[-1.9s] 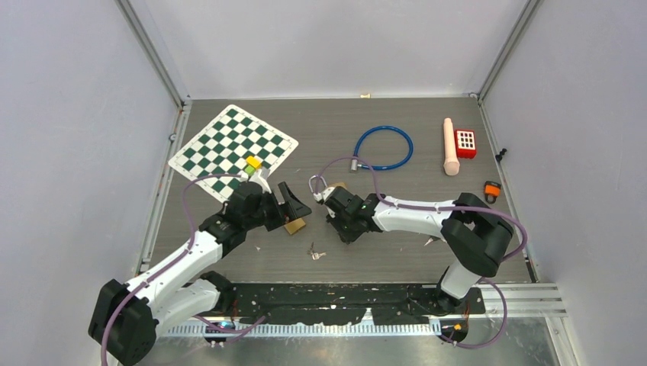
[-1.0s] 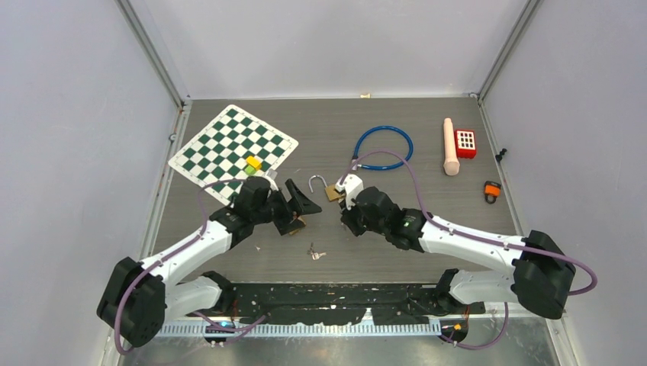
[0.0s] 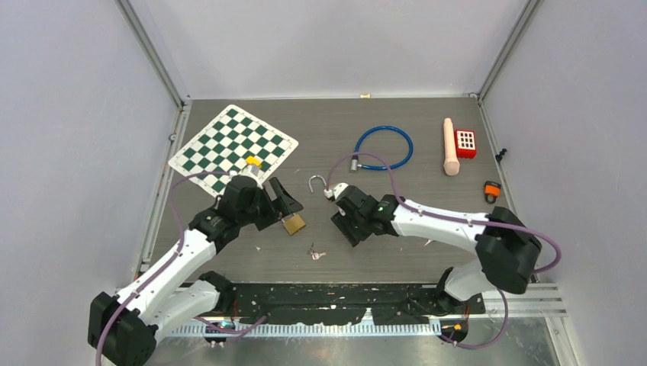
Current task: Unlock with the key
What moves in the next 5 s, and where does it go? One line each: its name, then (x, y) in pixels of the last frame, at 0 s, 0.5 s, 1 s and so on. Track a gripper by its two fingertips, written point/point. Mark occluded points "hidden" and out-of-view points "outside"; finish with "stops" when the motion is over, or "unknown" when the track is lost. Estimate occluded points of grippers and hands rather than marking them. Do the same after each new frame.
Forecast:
small silver keys on ring: hidden hidden (327, 235) (325, 238) hidden (337, 238) (342, 239) (343, 241) (342, 242) (339, 238) (332, 227)
robot's left gripper: (281, 217)/(300, 205) (268, 218)/(288, 206) (279, 225)/(297, 213) (270, 226)/(289, 213) (262, 228)/(280, 214) (266, 227)/(284, 214) (271, 227)/(288, 213) (273, 227)/(290, 214) (274, 228)/(291, 215) (277, 229)/(294, 216) (295, 228)/(309, 212)
robot's right gripper: (350, 239)/(361, 229) (350, 245)/(354, 240) (341, 245)/(341, 245) (325, 234)/(332, 221) (325, 243)/(324, 228) (328, 236)/(328, 235) (334, 231)/(334, 231) (336, 235)/(341, 226) (333, 241)/(342, 233) (337, 236)/(337, 236) (334, 223)/(334, 222)

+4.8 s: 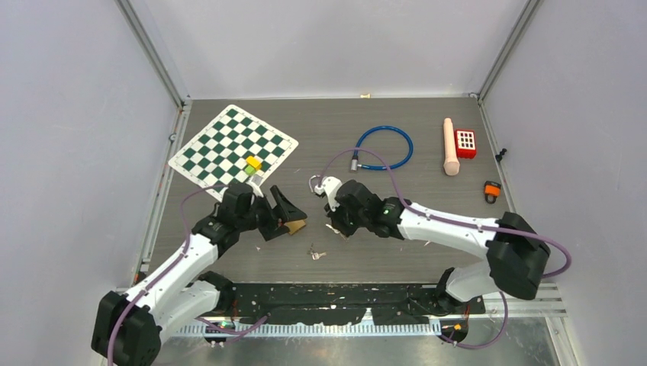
small silver keys on ring: (332, 227) hidden hidden hidden hidden (316, 209) (309, 193) (315, 186) stops
robot's left gripper: (290, 228)/(305, 215) (310, 225)/(320, 208) (318, 222)/(324, 211) (320, 218)/(320, 217) (317, 215)/(318, 214) (308, 200)/(309, 200) (306, 181)/(307, 181) (312, 173)/(312, 173) stops
robot's right gripper: (335, 226)/(335, 225) (328, 220)/(328, 220) (323, 216)/(323, 215) (321, 219)/(321, 218) (319, 219)/(320, 217) (319, 227)/(336, 205) (336, 193)/(352, 180) (323, 191)/(328, 183) (321, 185)/(322, 180) stops

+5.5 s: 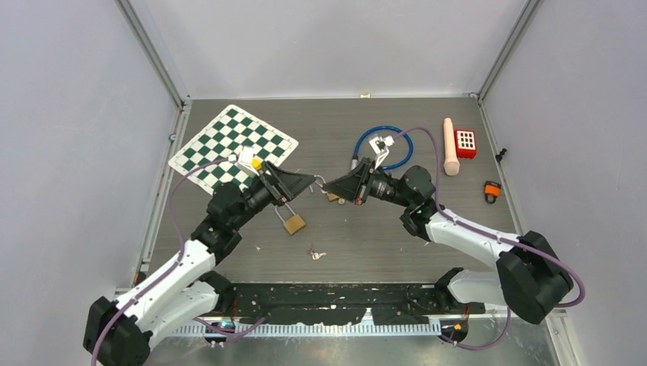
brass padlock with long shackle: (290, 218) (290, 218) (290, 218) (290, 218) (290, 219) (293, 218) (303, 210) (307, 206) stops
small silver keys on ring: (322, 189) (341, 200) (345, 204) (348, 207) (347, 209) (343, 216) (331, 226) (327, 221) stops
robot's left gripper: (303, 180)/(313, 175) (277, 208)/(303, 194) (280, 227)/(305, 215) (284, 230)/(303, 220) (285, 229)/(302, 220) (287, 228)/(300, 219) (302, 216)/(313, 204) (308, 212)/(318, 198) stops
robot's right gripper: (324, 186)/(324, 186) (341, 194)/(341, 194) (349, 203)/(349, 203) (350, 206)/(350, 205) (351, 207)/(351, 207) (346, 214)/(346, 214) (331, 223)/(331, 223) (329, 220)/(329, 220) (328, 217)/(328, 217) stops

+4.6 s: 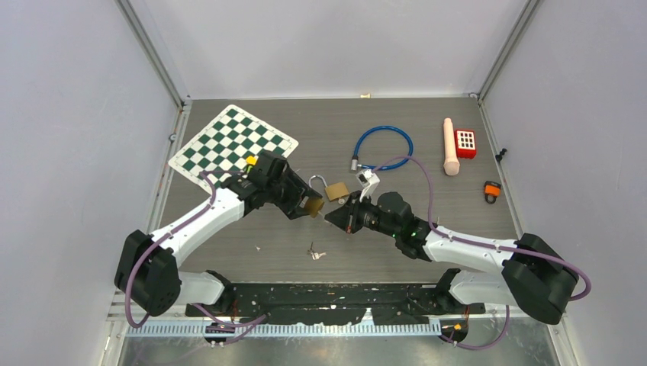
brass padlock with long shackle: (308, 203) (309, 202) (309, 203) (312, 201) (313, 188) (313, 181) (308, 191) (313, 196) (317, 197) (323, 201) (339, 216)
small silver keys on ring: (325, 218) (325, 216) (325, 215) (325, 214) (328, 206) (329, 204) (323, 214) hidden hidden hidden hidden
robot's left gripper: (311, 210)/(320, 197) (311, 209)/(321, 196) (312, 209)/(321, 196) (314, 211)/(323, 198) (319, 202)/(327, 190) (322, 187)/(329, 180) (311, 202)/(320, 194) (314, 208)/(324, 199) (309, 204)/(323, 190) (287, 199)/(305, 182) (252, 206)/(274, 190)
robot's right gripper: (327, 216)/(327, 216) (328, 214)/(328, 214) (328, 213)/(329, 213) (326, 210)/(327, 210) (331, 201)/(331, 201) (331, 192)/(331, 192) (336, 199)/(343, 191) (319, 211)/(330, 201) (320, 202)/(323, 200) (331, 206)/(334, 204) (348, 222)/(350, 222)

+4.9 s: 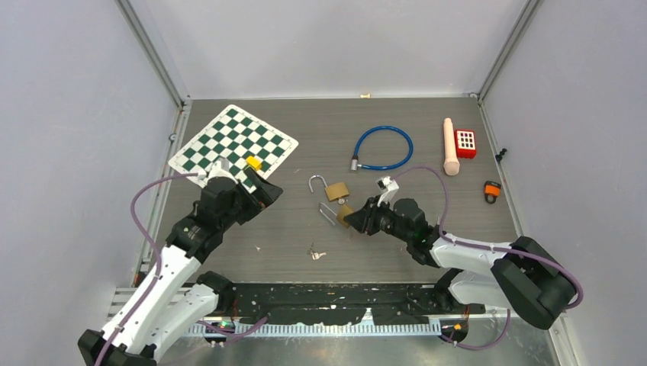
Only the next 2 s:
brass padlock with long shackle: (337, 214) (345, 220) (351, 222) stops
robot's left gripper: (258, 205)/(280, 189) (236, 208)/(260, 192) (207, 203)/(236, 192) (180, 207)/(213, 199) (184, 207)/(217, 198)
robot's right gripper: (345, 218)/(348, 217) (357, 226)/(361, 227) (376, 205)/(397, 206) (448, 182)/(478, 191) (474, 191)/(507, 203)

